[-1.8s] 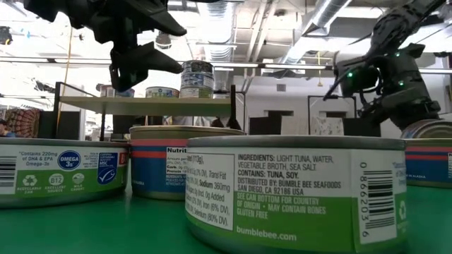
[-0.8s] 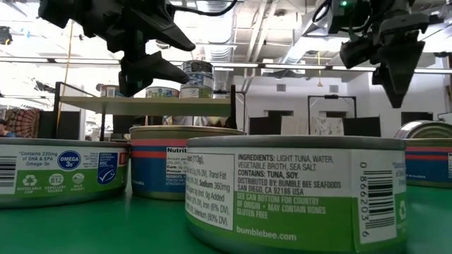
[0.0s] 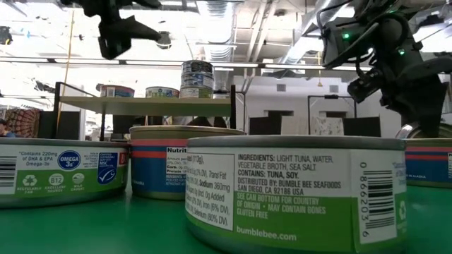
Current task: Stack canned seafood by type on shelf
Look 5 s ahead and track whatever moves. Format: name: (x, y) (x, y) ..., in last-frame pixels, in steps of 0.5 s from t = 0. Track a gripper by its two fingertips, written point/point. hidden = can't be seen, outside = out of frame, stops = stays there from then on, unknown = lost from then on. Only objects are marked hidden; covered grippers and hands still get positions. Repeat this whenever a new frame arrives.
blue and pink salmon can: (426, 146) (361, 104) (296, 62) (259, 44) (228, 32) (198, 19) (150, 27) (120, 43) (121, 61) (121, 76) (119, 77)
robot's left gripper: (159, 36)/(160, 10) (169, 43)/(171, 14) (226, 43)/(230, 11) (240, 48)/(245, 22) (238, 44)/(241, 29) (197, 30)/(198, 16) (119, 33)/(125, 31) (105, 41)/(107, 49) (113, 62)/(113, 71) (114, 69)/(112, 78) (110, 71)/(105, 83)
robot's right gripper: (438, 137)/(429, 137) (406, 103)/(400, 109) (296, 36)/(293, 56) (262, 14)/(260, 36) (258, 0)/(257, 26) outside/(264, 8) (256, 0)/(262, 21) outside/(244, 11) outside/(243, 8) stops

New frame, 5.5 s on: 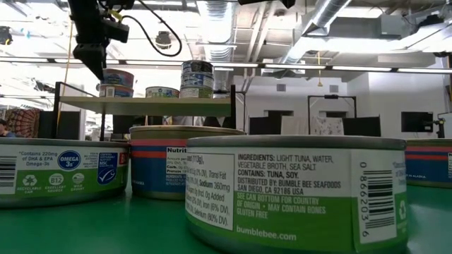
blue and pink salmon can: hidden hidden hidden hidden hidden hidden (99, 141) (124, 142) (150, 143) (155, 122) (156, 96)
blue and pink salmon can: (187, 163) (187, 163) (187, 163) (187, 163) (189, 163) (193, 163) stops
green and white tuna can: (55, 173) (55, 173) (55, 173) (55, 173) (57, 173) (61, 173) stops
robot's left gripper: (104, 67)/(101, 77) (110, 55)/(112, 55) (82, 50)/(68, 4) outside outside (27, 157)/(27, 157) (81, 92)/(81, 90) (130, 106)/(141, 80) (150, 116)/(166, 113) (150, 134)/(165, 133) (159, 108)/(168, 102)
robot's right gripper: outside/(239, 2) outside/(254, 21) (264, 13)/(268, 35) (263, 12)/(267, 34) (261, 4)/(264, 28) outside/(259, 18) outside/(259, 19) (251, 5)/(256, 28) (252, 7)/(256, 30) (252, 11)/(255, 32) (251, 14)/(253, 33)

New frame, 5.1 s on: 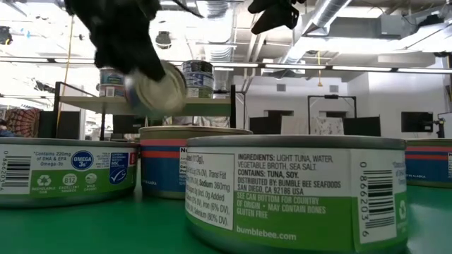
blue and pink salmon can: (156, 90) (134, 70) (112, 49) (114, 54) (118, 60) (120, 61) (120, 61) (117, 64) stops
robot's left gripper: (156, 85)/(164, 78) (117, 37)/(122, 37) (112, 33)/(112, 42) (121, 44)/(119, 52) (121, 57)/(116, 64) (120, 56)/(116, 64) (122, 48)/(116, 57) (117, 50)/(112, 59) (129, 28)/(120, 22) (117, 54)/(106, 36) (122, 73)/(120, 47)
robot's right gripper: (250, 15)/(253, 34) (235, 4)/(240, 24) outside/(238, 21) outside/(235, 17) outside/(235, 15) outside/(235, 16) outside/(235, 16) outside/(230, 7) (245, 2)/(249, 28) (252, 20)/(253, 52) (242, 79)/(245, 111)

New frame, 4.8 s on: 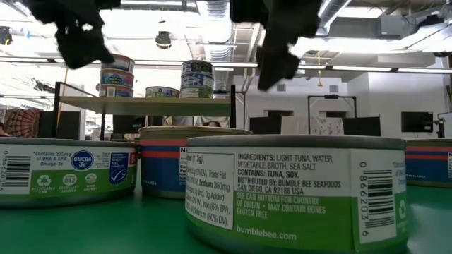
blue and pink salmon can: (196, 163) (206, 152) (217, 141) (227, 130) (251, 141) (254, 141) (255, 141) (255, 141) (257, 140) (231, 78) (181, 26)
robot's left gripper: (112, 60)/(105, 31) (136, 74)/(136, 47) (111, 91)/(111, 70) (102, 68)/(100, 44) (100, 66)/(99, 39) (131, 76)/(134, 50) (199, 83)/(200, 61) (244, 105)/(243, 93) (245, 121)/(246, 117) (231, 59)/(231, 50) outside
robot's right gripper: (264, 60)/(261, 92) (225, 114)/(233, 136) (224, 138)/(228, 146) (244, 161)/(247, 164) (260, 131)/(261, 132) (280, 76)/(274, 98) (302, 60)/(299, 82) (330, 35)/(333, 54) (329, 38)/(333, 55) (325, 32)/(330, 47) (301, 27)/(310, 43)

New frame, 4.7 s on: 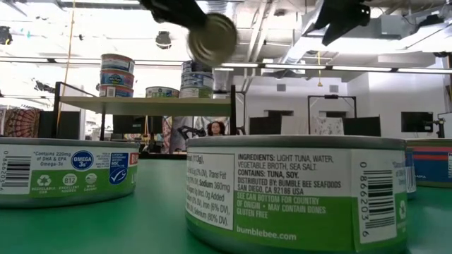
blue and pink salmon can: (212, 40) (160, 17) (125, 14) (119, 26) (124, 40) (123, 45) (123, 46) (122, 47) (119, 45) stops
robot's left gripper: (204, 28)/(205, 21) outside outside/(120, 6) (114, 9)/(113, 20) (122, 26)/(118, 36) (121, 36)/(117, 45) (123, 37)/(118, 47) (120, 39)/(116, 48) (119, 39)/(112, 50) (117, 31)/(111, 43) (124, 24)/(120, 29)
robot's right gripper: (316, 30)/(323, 45) (297, 23)/(306, 40) (294, 17)/(303, 35) (280, 8)/(290, 29) outside/(284, 23) outside/(284, 22) outside/(284, 22) outside/(284, 22) outside/(283, 22) outside/(281, 20) outside/(280, 19)

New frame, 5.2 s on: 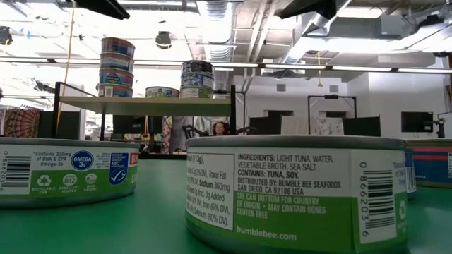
robot's left gripper: (131, 19)/(125, 20) (147, 9)/outside (135, 7)/outside (148, 47)/(148, 23) (140, 73)/(141, 48) (148, 71)/(149, 45) (148, 70)/(150, 45) (149, 70)/(150, 45) (151, 66)/(152, 40) (163, 71)/(168, 50) (162, 80)/(169, 47)
robot's right gripper: outside/(280, 18) outside/(273, 14) (289, 32)/(297, 53) (345, 104)/(353, 109) (380, 121)/(382, 127) (377, 130)/(394, 138) (392, 158)/(405, 163) (417, 170)/(418, 170) (412, 147)/(416, 148) (389, 96)/(401, 103) (389, 113)/(410, 115)

